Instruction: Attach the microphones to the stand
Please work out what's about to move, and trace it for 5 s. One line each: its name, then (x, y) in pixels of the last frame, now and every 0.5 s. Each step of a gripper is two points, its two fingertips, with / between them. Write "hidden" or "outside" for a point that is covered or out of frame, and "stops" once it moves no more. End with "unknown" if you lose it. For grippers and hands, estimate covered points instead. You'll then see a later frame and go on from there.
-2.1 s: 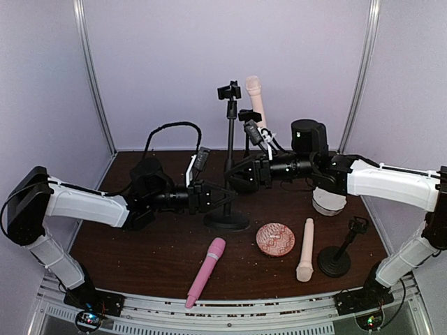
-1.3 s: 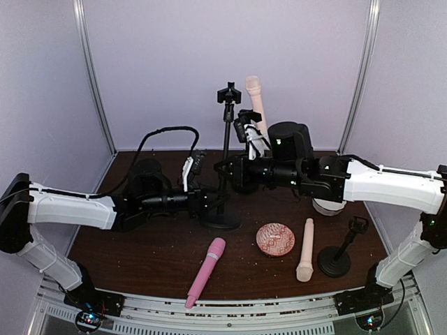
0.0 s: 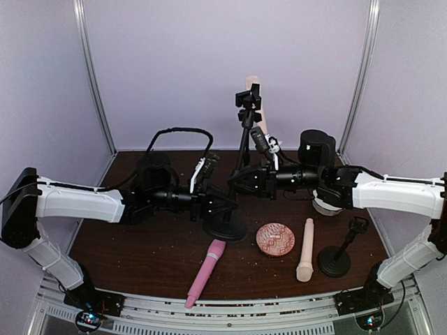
tall black microphone stand: (236, 170) (226, 164) (230, 166) (235, 170) (232, 169) (220, 186) (211, 196) (208, 196) (206, 182) (208, 191) (209, 184)
robot's left gripper: (237, 202)/(237, 205) (222, 190)/(224, 193) (230, 198)/(231, 201) (234, 203)/(234, 206) (228, 189)/(233, 200) (214, 164)/(221, 181) (215, 169)/(217, 173) (214, 178)/(214, 180) (213, 166)/(214, 168) (217, 177)/(218, 179) (215, 164)/(219, 175)
robot's right gripper: (228, 181)/(229, 178) (214, 170)/(223, 169) (249, 161)/(262, 153) (229, 179)/(232, 173) (226, 179)/(229, 175) (216, 196)/(220, 191) (207, 207)/(210, 201) (213, 215)/(222, 196) (245, 254)/(253, 239) (234, 262)/(242, 246) (230, 262)/(239, 246)

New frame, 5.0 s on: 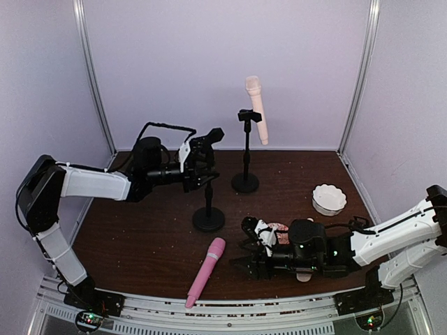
pink microphone: (206, 271) (206, 271) (206, 271) (206, 271) (206, 271) (206, 271) (206, 271) (206, 271) (208, 257) (212, 229) (225, 165)
robot's left gripper: (215, 164)/(219, 175) (192, 165)/(205, 186) (183, 188)/(200, 208) (136, 199)/(162, 213) (163, 241)/(179, 252) (186, 267)/(205, 282) (196, 262)/(215, 278) (203, 259)/(216, 269) (206, 264)/(213, 270) (213, 229)/(220, 238) (231, 147)/(238, 157)
robot's right gripper: (230, 262)/(239, 246) (235, 258)/(244, 241) (240, 253)/(251, 237) (241, 252)/(253, 236) (239, 251)/(251, 235) (240, 249)/(252, 234) (241, 247)/(253, 232) (248, 243)/(261, 230) (249, 243)/(262, 229) (258, 225)/(274, 212) (282, 197)/(304, 175)

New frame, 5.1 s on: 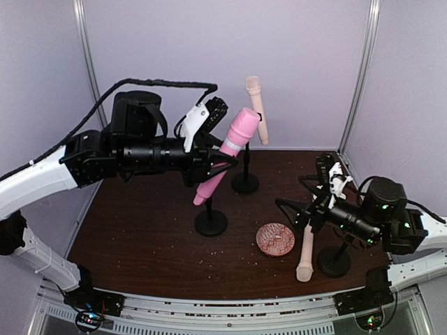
pink microphone: (227, 155) (213, 168) (204, 160) (204, 160) (210, 166) (213, 169) (212, 166) (222, 165) (253, 166) (281, 152) (276, 155)
robot's left gripper: (230, 151)/(237, 161) (216, 161)/(222, 169) (202, 146)/(208, 151) (205, 146)/(210, 151) (215, 156)/(218, 165) (223, 165)/(223, 177) (221, 160)/(221, 172) (222, 155)/(224, 178) (180, 116)/(199, 148) (174, 131)/(189, 151) (187, 151)/(199, 169)
robot's right gripper: (275, 202)/(297, 179) (223, 216)/(241, 192) (203, 205)/(223, 181) (195, 199)/(213, 177) (195, 205)/(210, 183) (204, 214)/(214, 194) (203, 212)/(211, 196) (208, 210)/(213, 200) (241, 207)/(247, 197) (272, 187)/(279, 179) (267, 190)/(273, 183)

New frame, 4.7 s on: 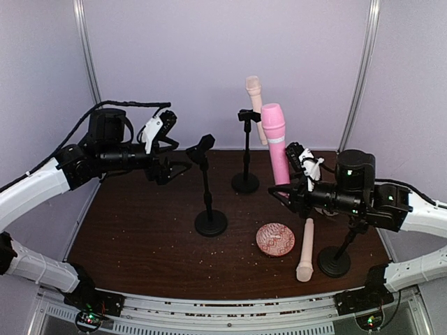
tall black microphone stand: (207, 188) (207, 188) (206, 188) (207, 188) (211, 198) (214, 208) (216, 213) stops
pink microphone: (279, 154) (275, 156) (275, 155) (275, 154) (268, 156) (239, 155) (223, 152) (215, 161) (214, 157) stops
robot's left gripper: (178, 146)/(191, 166) (189, 153)/(201, 169) (196, 145)/(206, 157) (198, 152)/(203, 159) (199, 166)/(200, 172) (200, 176)/(200, 183) (202, 178)/(201, 185) (203, 178)/(202, 184) (204, 177)/(203, 183) (205, 173)/(204, 184) (201, 170)/(200, 188)
robot's right gripper: (270, 189)/(277, 181) (267, 191)/(273, 184) (267, 190)/(273, 183) (267, 189)/(273, 182) (264, 187)/(271, 180) (240, 189)/(245, 181) (226, 185)/(231, 176) (220, 195)/(224, 186) (221, 192)/(226, 182) stops

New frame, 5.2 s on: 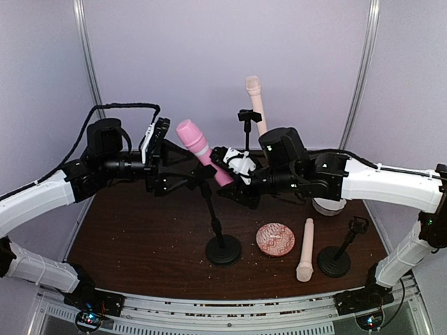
tall black microphone stand: (214, 216) (210, 205) (207, 179) (209, 169) stops
pink microphone: (208, 158) (201, 145) (205, 122) (213, 118) stops
short black microphone stand: (342, 249) (342, 249) (342, 249) (342, 249) (342, 249) (342, 249) (342, 249) (343, 245) (345, 239) (306, 224) (253, 207)
robot's left gripper: (192, 156)/(194, 178) (160, 138)/(178, 159) (155, 133)/(175, 151) (155, 133)/(176, 152) (158, 134)/(177, 154) (163, 138)/(180, 158) (167, 138)/(182, 159) (170, 139)/(184, 160) (171, 141)/(185, 162) (173, 143)/(186, 163) (174, 144)/(187, 164)
robot's right gripper: (219, 192)/(224, 182) (215, 177)/(219, 169) (215, 144)/(221, 138) (214, 148)/(227, 136) (255, 159)/(273, 145) (320, 204)/(339, 200) (344, 223)/(364, 218) (350, 229)/(366, 224) (357, 223)/(368, 218) (346, 187)/(358, 181) (258, 174)/(267, 162)

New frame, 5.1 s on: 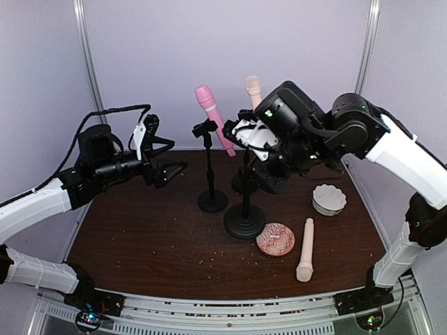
short black microphone stand: (246, 204) (225, 220) (218, 233) stops
cream microphone: (306, 251) (306, 251) (306, 251) (306, 251) (306, 251) (306, 251) (307, 251) (311, 229) (303, 216) (286, 220) (276, 227)
robot's left gripper: (174, 144)/(187, 164) (172, 143)/(186, 162) (172, 143)/(186, 162) (172, 143)/(186, 162) (172, 143)/(186, 162) (173, 141)/(187, 160) (173, 141)/(187, 160) (173, 141)/(187, 161) (186, 148)/(196, 174) (211, 185)/(210, 231) (242, 220)/(230, 250)
robot's right gripper: (247, 177)/(256, 165) (212, 199)/(218, 187) (211, 211)/(217, 200) (208, 215)/(219, 193) (266, 228)/(284, 212) (296, 267)/(317, 257) (297, 269)/(315, 265) (302, 267)/(316, 265) (295, 223)/(308, 222) (287, 244)/(292, 236) (289, 285)/(290, 272)

